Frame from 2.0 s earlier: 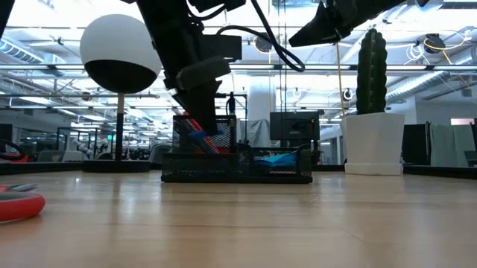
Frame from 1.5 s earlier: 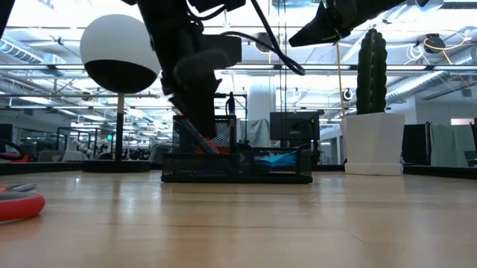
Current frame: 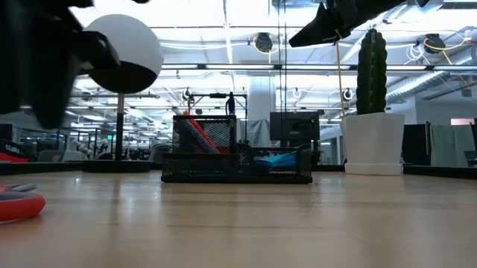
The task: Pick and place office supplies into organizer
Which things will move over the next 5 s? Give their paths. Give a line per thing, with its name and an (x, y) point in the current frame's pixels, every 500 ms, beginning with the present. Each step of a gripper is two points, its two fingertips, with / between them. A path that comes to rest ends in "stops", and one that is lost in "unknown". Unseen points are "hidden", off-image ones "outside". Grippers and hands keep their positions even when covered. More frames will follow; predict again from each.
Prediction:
red-handled scissors: (13, 201) (12, 202) (10, 203) (18, 205) (46, 158) (140, 36) (194, 19) (234, 22) (225, 35) (215, 47) (220, 73)
left gripper: (49, 127)/(3, 113) (40, 160)/(0, 151) (42, 207)/(0, 207) (40, 207)/(21, 208) (100, 152)/(83, 154) (168, 27)/(152, 16) outside outside outside (212, 26)/(211, 28) (219, 51)/(217, 54)

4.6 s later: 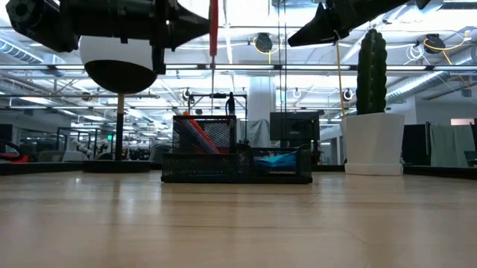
red-handled scissors: (213, 49) (222, 79) (230, 109) (232, 107) (232, 103) (230, 95) (231, 109) (232, 121) stops
black pen: (232, 131) (229, 132) (226, 132) (222, 135) (219, 136) stops
left gripper: (212, 26)/(211, 28) (221, 58)/(219, 60) (230, 89)/(227, 92) (231, 87)/(229, 90) (231, 79)/(229, 85) (229, 62)/(226, 73) (221, 81)/(215, 94) (210, 58)/(206, 72) (201, 23)/(199, 34) (193, 10)/(190, 15) (184, 0)/(181, 0)
right gripper: (288, 41)/(291, 46) (288, 41)/(291, 46) (288, 41)/(291, 46) (288, 41)/(291, 46) (288, 41)/(291, 46) (288, 41)/(291, 46) (288, 41)/(291, 46) (288, 41)/(291, 46) (289, 35)/(291, 41) (292, 24)/(292, 31) (298, 13)/(297, 20)

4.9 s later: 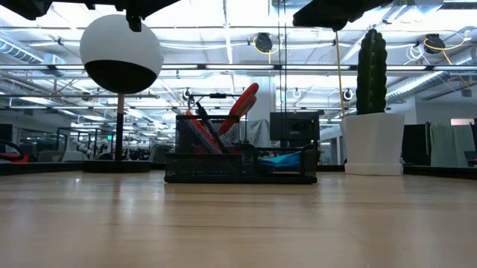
left gripper: (186, 0)/(183, 0) (176, 0)/(173, 0) (178, 0)/(179, 4) (167, 0)/(168, 8) (152, 0)/(152, 11) (131, 3)/(131, 16) (116, 4)/(117, 16) (104, 1)/(106, 7) (107, 0)/(111, 8) (100, 0)/(104, 4) (101, 2)/(107, 11)
right gripper: (294, 16)/(293, 24) (313, 2)/(312, 3) (329, 1)/(324, 8) (358, 1)/(349, 6) (390, 0)/(377, 1) (404, 0)/(391, 0) (410, 0)/(396, 0) stops

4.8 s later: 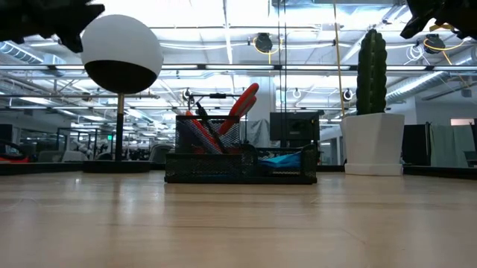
left gripper: (100, 0)/(105, 8) (104, 4)/(111, 16) (101, 2)/(109, 13) (103, 11)/(111, 22) (106, 21)/(114, 31) (108, 31)/(115, 40) (106, 42)/(115, 50) (100, 48)/(111, 56) stops
right gripper: (411, 0)/(396, 0) (411, 0)/(396, 0) (414, 0)/(399, 0) (403, 18)/(390, 20) (393, 36)/(381, 40) (385, 51)/(374, 57) (385, 54)/(374, 60) (386, 57)/(375, 63) (385, 63)/(373, 69) stops

